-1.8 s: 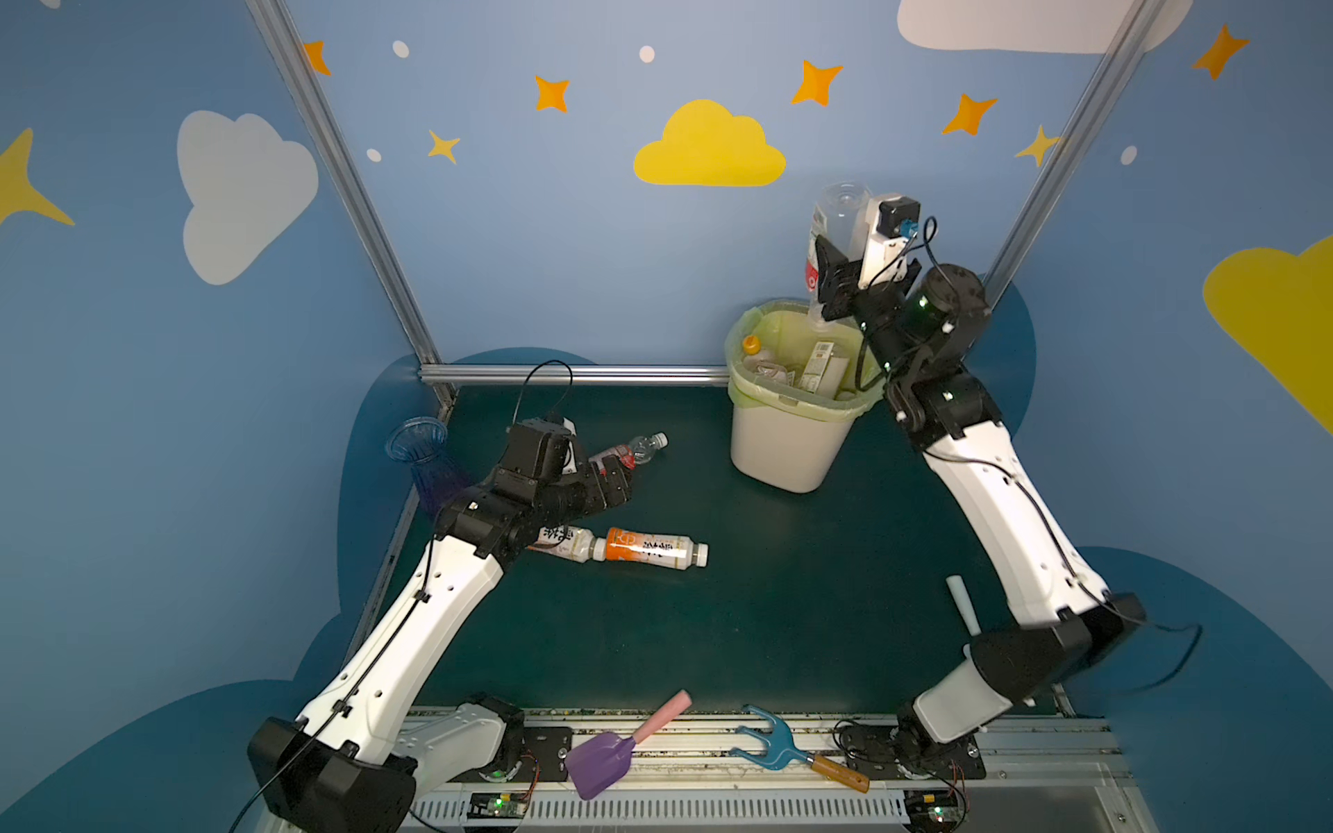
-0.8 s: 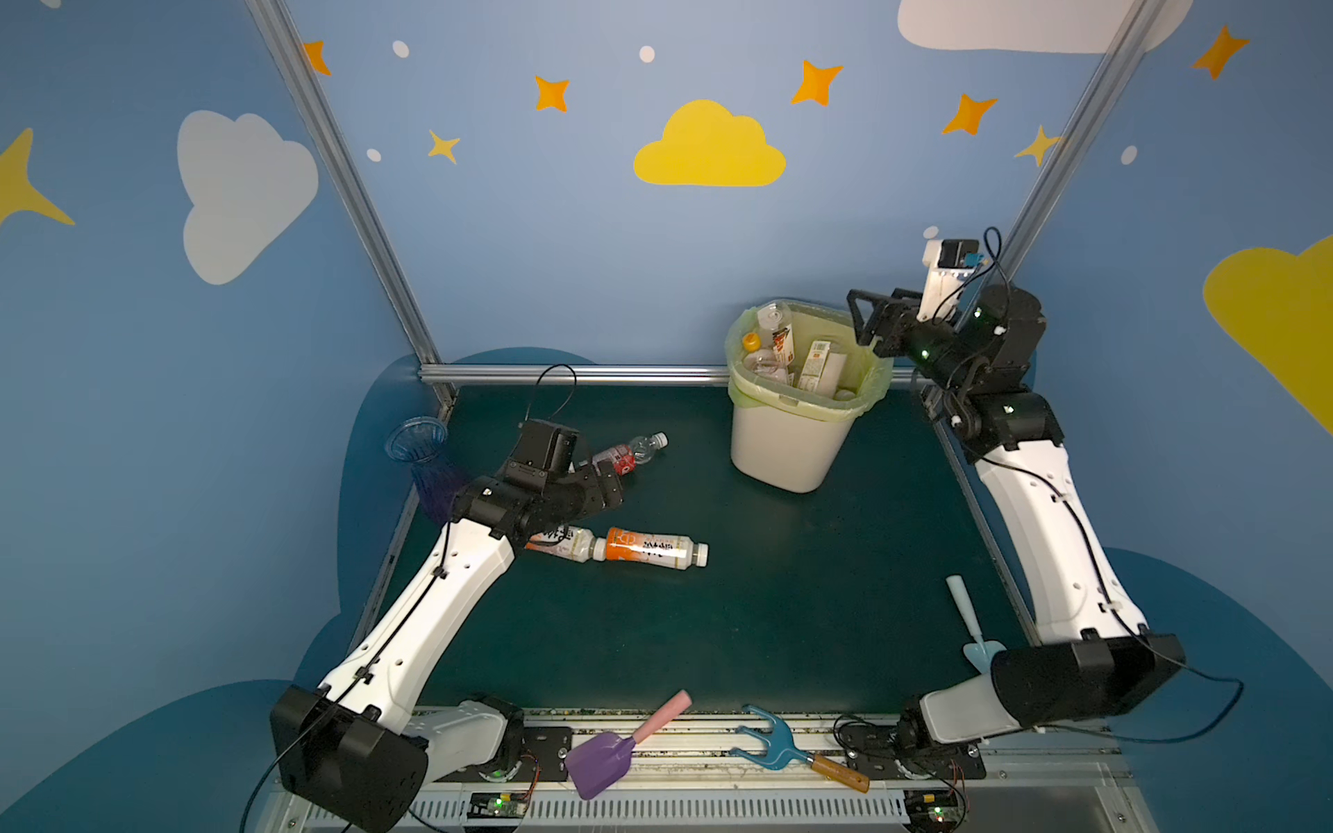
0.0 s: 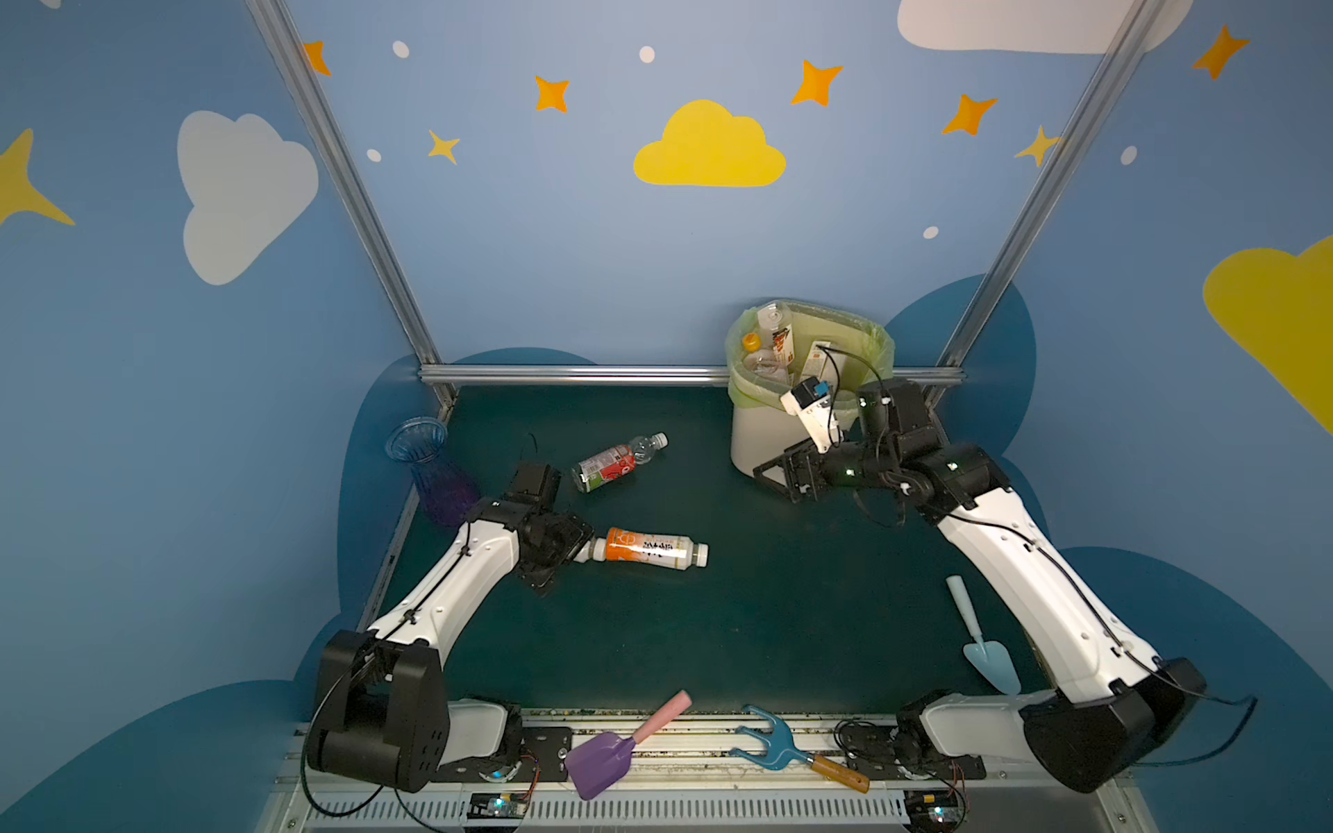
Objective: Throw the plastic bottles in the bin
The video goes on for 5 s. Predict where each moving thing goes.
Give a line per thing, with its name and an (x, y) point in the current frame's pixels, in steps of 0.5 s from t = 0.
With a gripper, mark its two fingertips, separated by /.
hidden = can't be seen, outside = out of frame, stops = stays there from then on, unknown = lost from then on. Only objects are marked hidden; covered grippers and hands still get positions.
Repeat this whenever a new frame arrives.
orange and white bottle: (554, 541) (554, 541) (554, 541) (554, 541) (556, 539) (555, 504) (588, 409) (704, 298) (808, 335) (805, 343) (804, 346)
robot's left gripper: (558, 578)/(590, 542) (523, 575)/(548, 532) (533, 545)/(557, 508) (533, 547)/(557, 511) (536, 551)/(555, 524) (538, 528)/(550, 514) (543, 381)/(560, 367) (651, 252)/(672, 247) (769, 323)/(821, 332) (696, 224)/(774, 233) (625, 395)/(688, 403)
robot's right gripper: (757, 471)/(786, 453) (748, 479)/(772, 462) (751, 481)/(775, 463) (760, 477)/(785, 460) (764, 473)/(790, 459) (771, 465)/(798, 455) (855, 424)/(890, 433) (877, 419)/(910, 435) (883, 421)/(916, 438) (880, 419)/(910, 437) (880, 381)/(899, 400)

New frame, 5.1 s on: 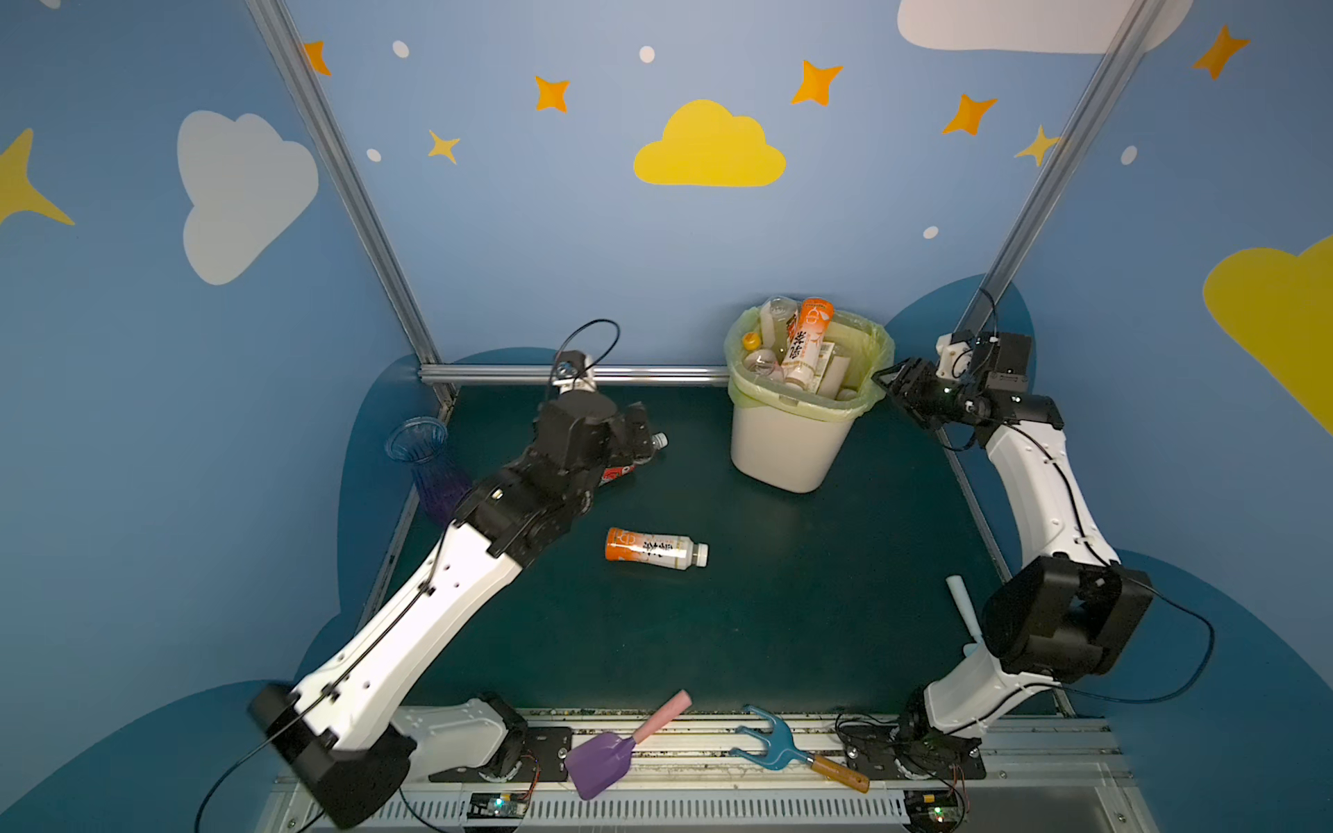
clear plastic bottle: (779, 331) (777, 331) (766, 338) (745, 347) (718, 358) (690, 370) stops
orange and white bottle: (804, 346) (804, 346) (795, 351) (777, 360) (751, 371) (723, 383) stops
white bin with green liner: (802, 394) (800, 394) (796, 397) (782, 405) (760, 415) (736, 426) stops
robot's left gripper: (577, 413)/(641, 411) (520, 465)/(583, 450) (526, 463)/(587, 448) (527, 461)/(588, 447) (529, 463)/(589, 448) (527, 468)/(588, 453) (526, 491)/(585, 474) (524, 563)/(571, 529) (531, 597)/(566, 553) (527, 591)/(556, 545) (519, 584)/(544, 536)
robot's right gripper: (876, 375)/(894, 395) (866, 354)/(877, 365) (867, 364)/(872, 368) (851, 364)/(855, 367) (825, 368)/(828, 372) (799, 374)/(805, 383) (830, 335)/(848, 346) (699, 514)/(708, 481) (632, 586)/(638, 549) (613, 560)/(619, 524) (622, 561)/(628, 528)

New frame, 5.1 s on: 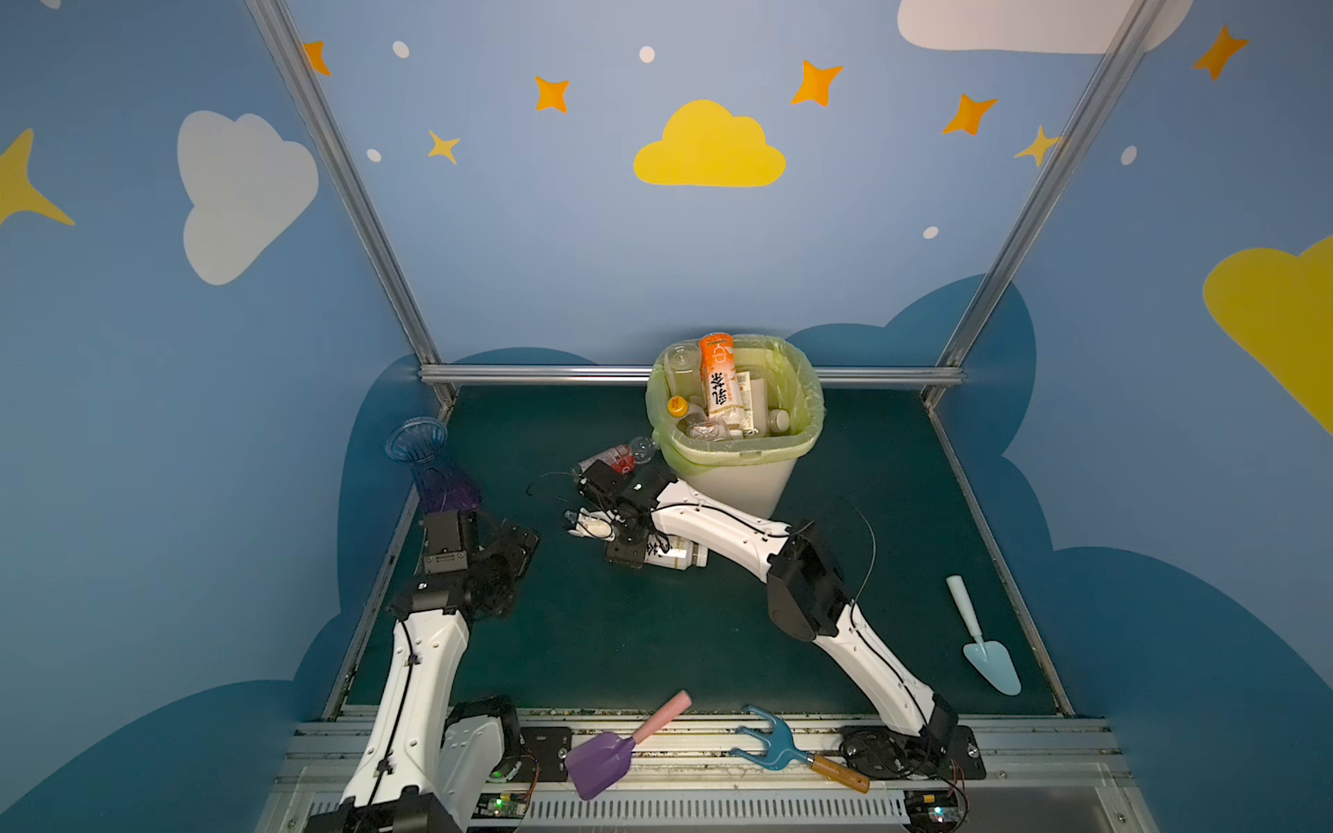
orange and white bottle: (654, 550) (652, 546) (627, 466) (729, 360) (766, 362) stops
robot's left gripper: (518, 584)/(543, 536) (515, 584)/(539, 535) (510, 564)/(536, 518) (504, 516)/(533, 475) (507, 508)/(541, 470) (558, 464)/(592, 452) (580, 449)/(619, 456) (590, 438)/(626, 449) (592, 446)/(628, 458) (591, 458)/(627, 470) (603, 478)/(615, 481)
robot's right gripper: (620, 560)/(626, 528) (615, 558)/(621, 538) (598, 457)/(610, 434) (730, 276)/(774, 245) (780, 310)/(836, 287) (842, 380)/(895, 377) (861, 423)/(912, 427) (887, 432)/(938, 440) (893, 434)/(943, 443) (895, 434)/(943, 444) (903, 441)/(952, 451)

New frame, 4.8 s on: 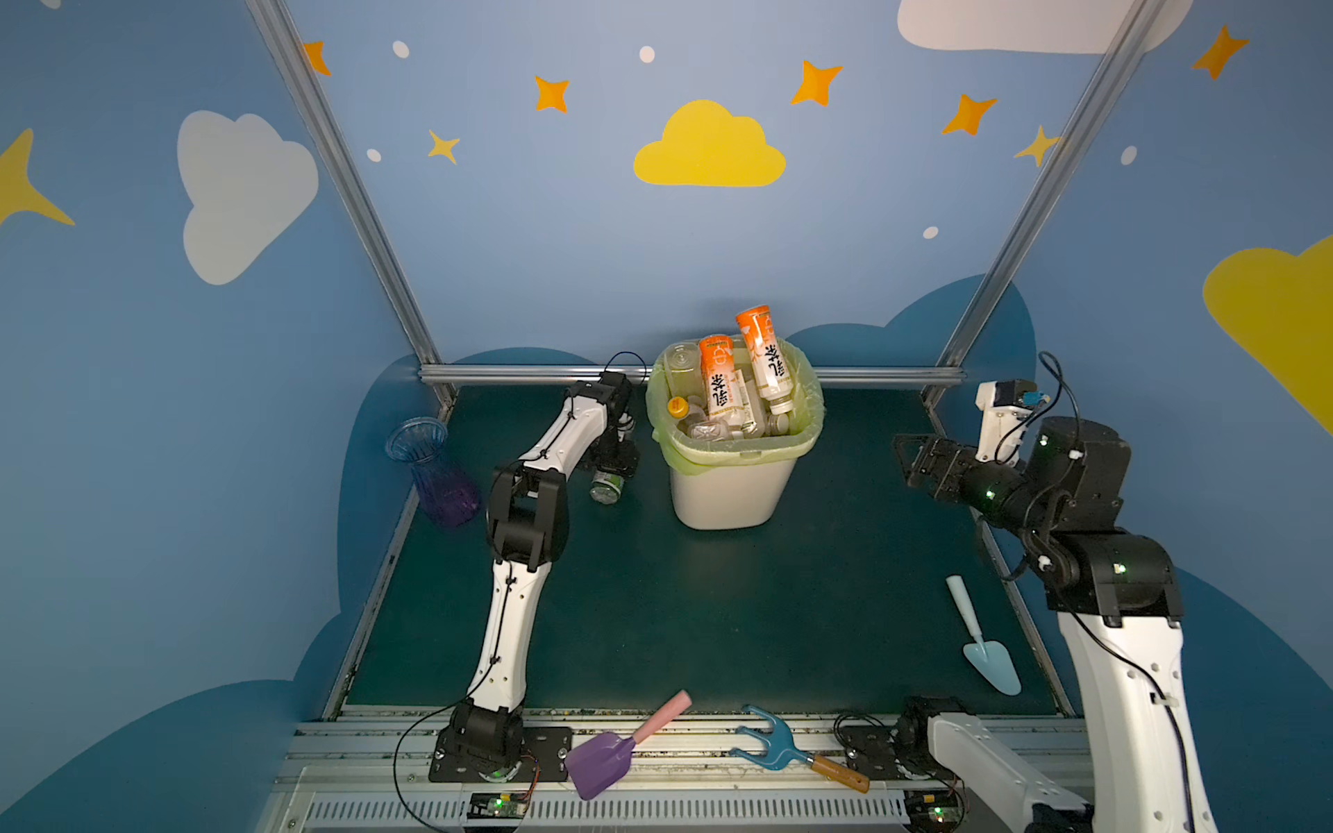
clear bottle with red and green label: (614, 460) (591, 462) (577, 354) (756, 446) (823, 610) (824, 649) (826, 668) (827, 673) (829, 679) (826, 545) (787, 337)
robot's left gripper: (593, 469)/(627, 479) (587, 481)/(598, 481) (573, 367)/(594, 363) (666, 328)/(712, 315) (626, 368)/(678, 354) (606, 462)/(658, 450) (598, 517)/(647, 499) (591, 524)/(640, 511) (569, 522)/(620, 509) (579, 518)/(628, 506) (579, 503)/(629, 492)
robot's right gripper: (899, 438)/(948, 447) (904, 442)/(953, 452) (892, 440)/(938, 449) (870, 429)/(910, 440) (793, 457)/(811, 466) (824, 544)/(865, 554) (819, 658)/(869, 657) (799, 656)/(849, 657) (804, 651)/(833, 651) (834, 510)/(863, 514) (745, 326)/(798, 320)

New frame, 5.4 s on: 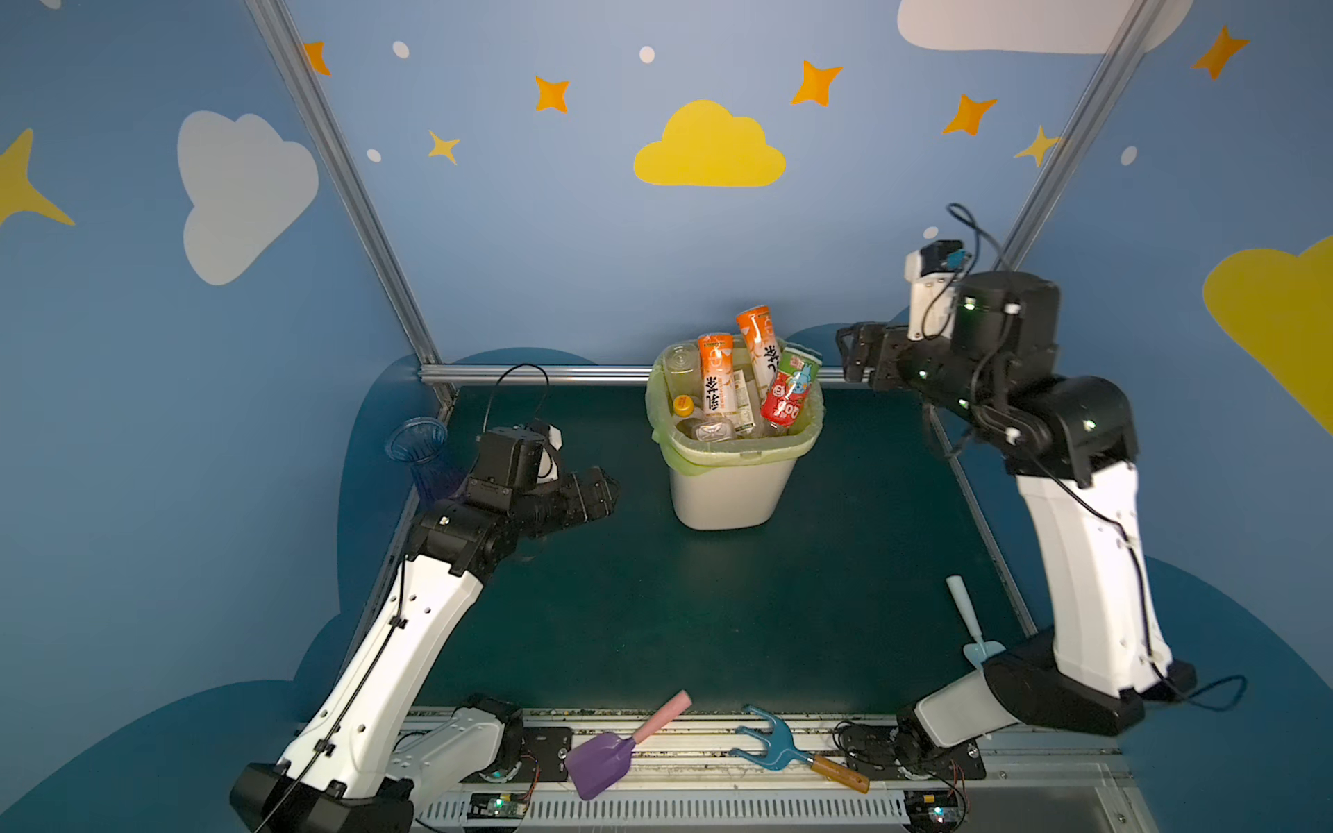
robot's left gripper: (570, 502)/(620, 490) (571, 497)/(621, 486) (527, 487)/(578, 473) (477, 499)/(529, 477) (481, 531)/(532, 517) (500, 515)/(548, 508) (501, 515)/(549, 508) (501, 515)/(549, 508) (506, 509)/(555, 504) stops
robot's right gripper: (837, 334)/(899, 332) (860, 416)/(915, 423) (889, 445)/(946, 458) (886, 471)/(941, 483) (875, 481)/(929, 491) (862, 510)/(913, 519) (856, 508)/(904, 514) (848, 506)/(895, 509) stops

